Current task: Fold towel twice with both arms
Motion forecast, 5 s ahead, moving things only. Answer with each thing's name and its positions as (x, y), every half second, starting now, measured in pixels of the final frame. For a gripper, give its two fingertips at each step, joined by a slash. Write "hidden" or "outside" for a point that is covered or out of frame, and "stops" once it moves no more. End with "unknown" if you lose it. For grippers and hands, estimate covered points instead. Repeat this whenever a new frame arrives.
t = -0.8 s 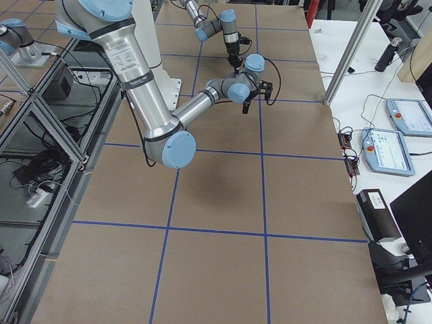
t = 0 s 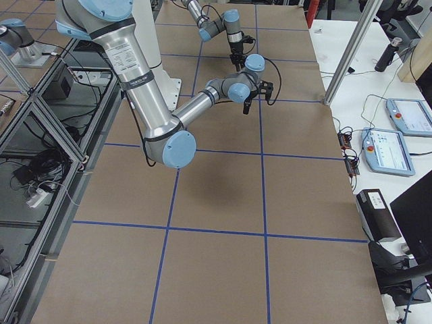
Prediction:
robot's left gripper: (238, 71)/(242, 72) (239, 67)/(248, 69) (236, 72)/(245, 73) (238, 77)/(248, 80) (240, 78)/(250, 80) (242, 77)/(252, 80) (247, 74)/(256, 76) (258, 60)/(267, 64) (269, 35)/(274, 43) (273, 12)/(273, 20) outside/(265, 1)
robot's right gripper: (248, 98)/(245, 112) (248, 98)/(246, 112) (248, 98)/(246, 112) (248, 98)/(246, 112) (248, 98)/(246, 112) (248, 98)/(246, 112) (251, 98)/(248, 112) (261, 103)/(259, 117) (273, 124)/(276, 137) (282, 155)/(289, 171) (270, 184)/(276, 207)

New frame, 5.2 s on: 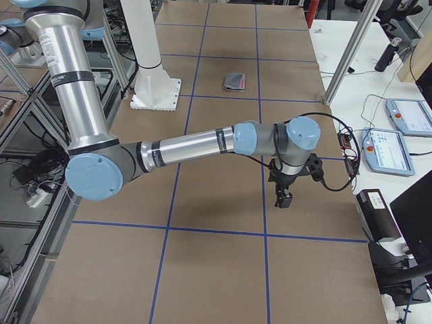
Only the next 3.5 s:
robot's left gripper: outside/(257, 0) outside/(247, 2) outside stops
robot's right gripper: (263, 192)/(268, 216) (249, 212)/(252, 237) (247, 214)/(250, 239) (244, 214)/(246, 240) (235, 206)/(236, 231) (235, 202)/(236, 227) stops

